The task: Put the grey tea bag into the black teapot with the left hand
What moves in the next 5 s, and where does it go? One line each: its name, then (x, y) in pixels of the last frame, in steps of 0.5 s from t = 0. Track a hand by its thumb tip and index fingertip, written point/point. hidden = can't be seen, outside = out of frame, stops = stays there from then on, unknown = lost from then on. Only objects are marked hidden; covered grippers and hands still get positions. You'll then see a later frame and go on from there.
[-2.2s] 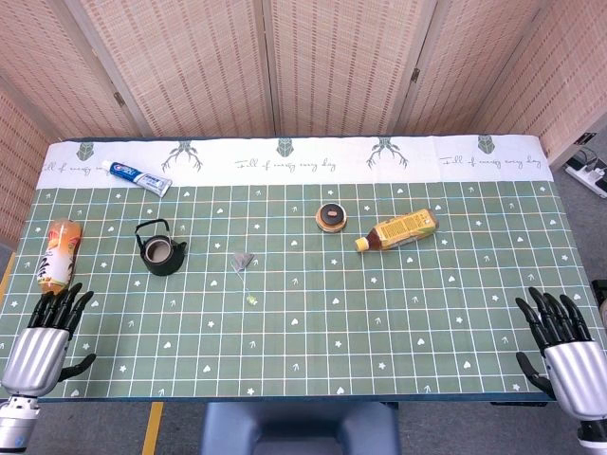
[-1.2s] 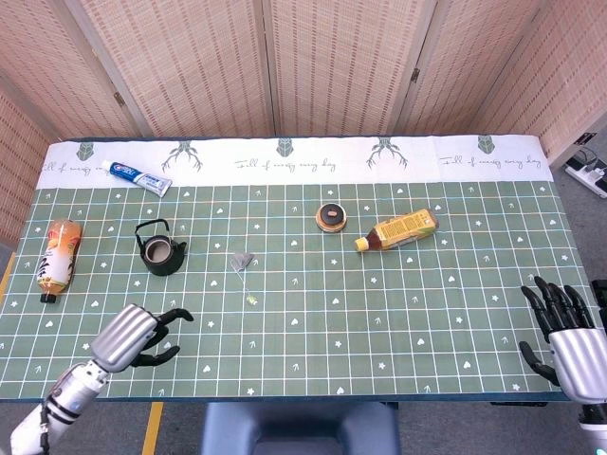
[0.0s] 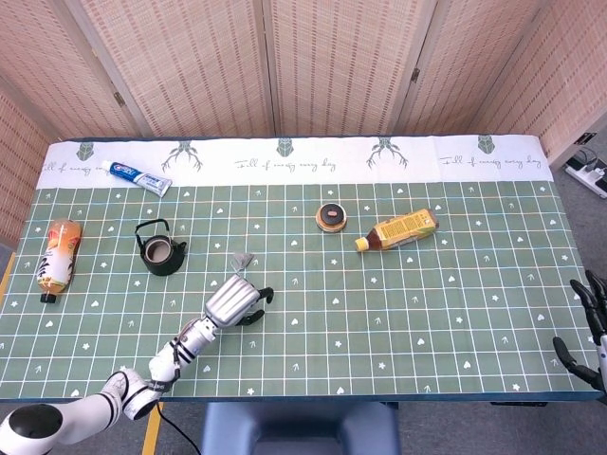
left robot hand: (263, 312)/(268, 302) (261, 308)/(266, 299) (253, 306)/(259, 297) (246, 305)/(251, 296) (247, 303)/(250, 298) (249, 302)/(252, 297) (251, 300)/(254, 294) (251, 299)/(254, 295) (251, 300)/(252, 298) (253, 300)/(254, 297) (251, 294)/(253, 291)

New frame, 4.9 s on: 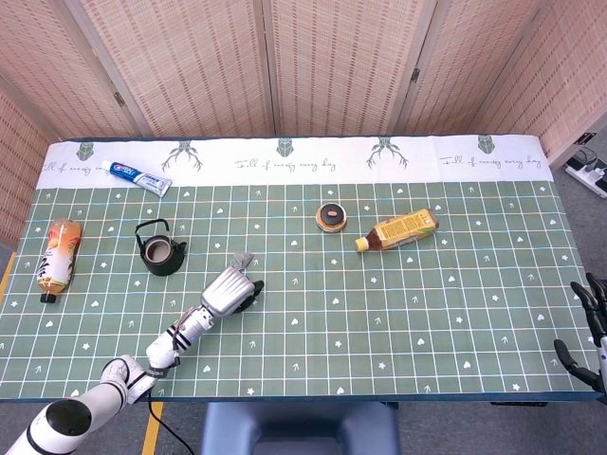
grey tea bag: (242, 261) (242, 261) (249, 265) (204, 233) (204, 240) (178, 236) (163, 248) (158, 245) (158, 249) stops
left robot hand: (253, 298)/(255, 295) (244, 278)/(246, 275) (222, 245)/(223, 241) (191, 211)/(193, 207) (173, 204)/(175, 200) (156, 205)/(158, 201) (142, 207)/(144, 203) (133, 216)/(135, 213) (140, 244)/(142, 240) (151, 269)/(154, 256) (151, 308)/(157, 261)
right robot hand: (557, 340)/(572, 282) (556, 341)/(571, 283) (563, 341)/(582, 282) (566, 337)/(586, 279) (562, 334)/(582, 276) (558, 331)/(576, 275) (555, 329)/(572, 273) (550, 328)/(566, 272) (548, 330)/(563, 274) stops

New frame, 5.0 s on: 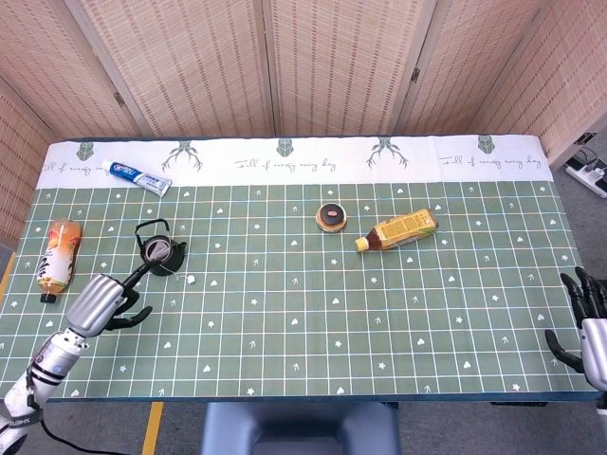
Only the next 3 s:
left robot hand: (151, 308)/(157, 261) (152, 300)/(168, 256) (153, 292)/(168, 254) (151, 290)/(165, 253) (152, 289)/(162, 254) (152, 287)/(161, 252) (150, 284)/(164, 247)

